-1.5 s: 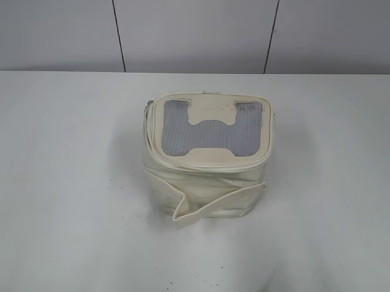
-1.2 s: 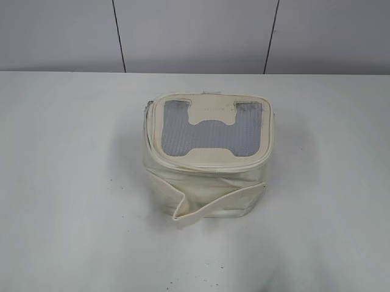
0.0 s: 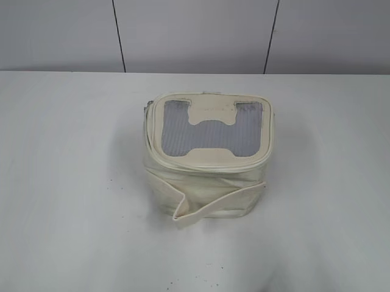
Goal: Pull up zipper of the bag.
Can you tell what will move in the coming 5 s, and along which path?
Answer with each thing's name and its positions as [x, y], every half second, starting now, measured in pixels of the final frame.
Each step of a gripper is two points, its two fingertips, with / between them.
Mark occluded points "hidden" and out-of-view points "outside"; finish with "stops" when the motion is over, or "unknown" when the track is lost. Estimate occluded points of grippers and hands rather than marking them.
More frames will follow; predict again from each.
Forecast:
robot's left gripper: outside outside outside [45, 89]/[59, 85] [76, 89]/[89, 86] [103, 102]/[114, 101] [119, 103]/[131, 103] [119, 105]/[131, 105] [119, 105]/[132, 105] [109, 106]/[126, 110] [118, 92]/[130, 112]
robot's right gripper: outside outside outside [312, 81]/[335, 65] [208, 69]/[221, 56] [173, 92]/[185, 80] [167, 97]/[179, 86] [175, 92]/[189, 81] [176, 103]/[185, 95] [177, 100]/[178, 99] [177, 100]/[178, 99]

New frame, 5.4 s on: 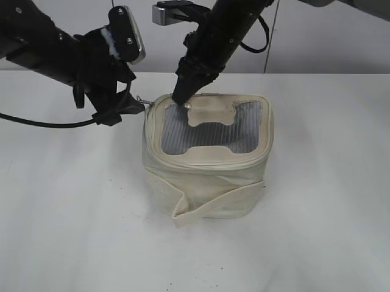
metal ring zipper pull: [143, 103] [144, 104] [145, 106] [144, 108] [141, 119] [139, 128] [140, 119] [143, 104] [142, 105] stops
robot's left gripper: [133, 79]/[140, 107] [140, 90]/[144, 116] [148, 106]/[150, 120] [146, 106]/[149, 119] [138, 132]/[140, 144] [133, 151]/[136, 162] [133, 150]/[137, 160] [120, 167]/[120, 167] [114, 96]/[124, 114] [120, 78]/[123, 107] [144, 93]/[144, 119]

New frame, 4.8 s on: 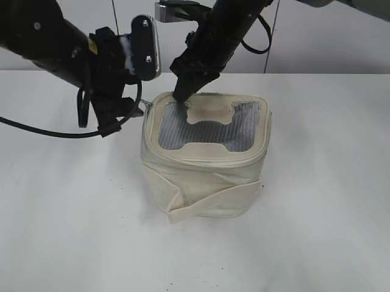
metal ring zipper pull: [143, 105] [139, 112] [134, 124] [132, 143] [131, 156] [135, 165] [140, 174] [153, 178] [166, 176] [180, 165] [203, 163]
robot's left gripper: [138, 83]/[140, 111] [147, 107]/[147, 109] [142, 118]/[142, 118] [135, 142]/[135, 143] [133, 156]/[133, 156] [132, 161]/[132, 161] [137, 177]/[137, 177] [166, 199]/[166, 199] [157, 199]/[157, 199] [183, 180]/[183, 180] [211, 182]/[211, 182]
robot's right gripper: [183, 98]/[184, 97] [183, 98]/[184, 97] [182, 99]/[183, 98] [182, 99]/[183, 98] [179, 101]/[180, 101] [178, 102]/[179, 101] [177, 102]/[179, 102] [177, 104]/[178, 103] [180, 97]/[182, 97] [182, 93]/[184, 93] [181, 93]/[183, 92]

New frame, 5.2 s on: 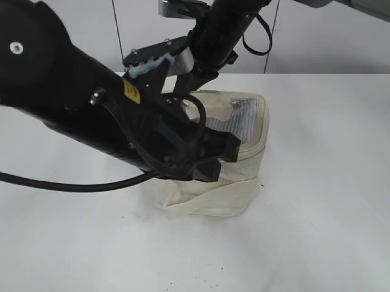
metal ring zipper pull: [207, 162] [194, 175] [194, 176] [192, 178] [192, 178] [193, 180] [194, 182] [195, 184] stops
robot's left gripper: [217, 174]/[217, 174] [174, 175]/[196, 187] [119, 57]/[143, 70] [164, 42]/[182, 52] [225, 69]/[237, 77] [240, 104]/[251, 112] [244, 114]/[246, 116] [241, 111]/[243, 113] stops
robot's right gripper: [181, 93]/[183, 92] [179, 97]/[195, 94] [210, 60]/[234, 53] [282, 57]/[309, 53] [322, 131]/[351, 127] [313, 155]/[341, 152] [294, 145]/[316, 139] [271, 152]/[289, 143] [258, 140]/[262, 138] [275, 134]/[275, 134] [281, 158]/[281, 158]

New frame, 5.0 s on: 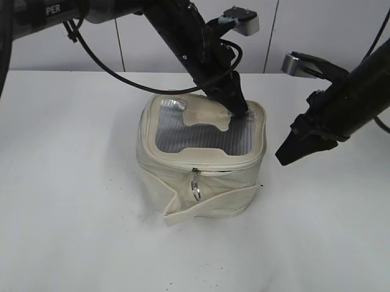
metal ring zipper pull: [195, 186] [195, 186] [196, 186] [197, 186] [197, 186] [197, 187] [194, 187] [187, 186] stops
metal ring zipper pull: hidden hidden hidden hidden [269, 139] [268, 167] [263, 192] hidden [194, 185] [196, 186] [197, 187]
robot's left gripper: [239, 111]/[241, 112] [239, 111]/[241, 112] [239, 111]/[241, 112] [239, 110]/[240, 112] [238, 110]/[240, 112] [237, 111]/[238, 112] [237, 111]/[238, 113] [236, 111]/[237, 112] [212, 76]/[221, 82] [145, 21]/[162, 28] outside/[20, 91]
robot's right gripper: [281, 158]/[281, 158] [283, 155]/[288, 154] [262, 148]/[276, 137] [261, 136]/[261, 136] [273, 149]/[273, 149] [288, 178]/[288, 178] [235, 217]/[235, 217] [165, 198]/[165, 197] [220, 175]/[258, 160] outside outside

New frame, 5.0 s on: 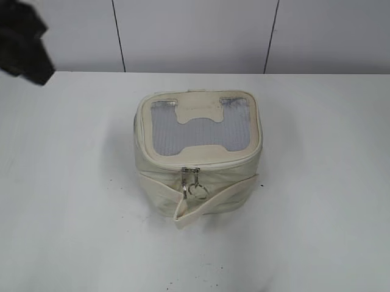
robot's left gripper: [12, 71]/[35, 80] outside stops

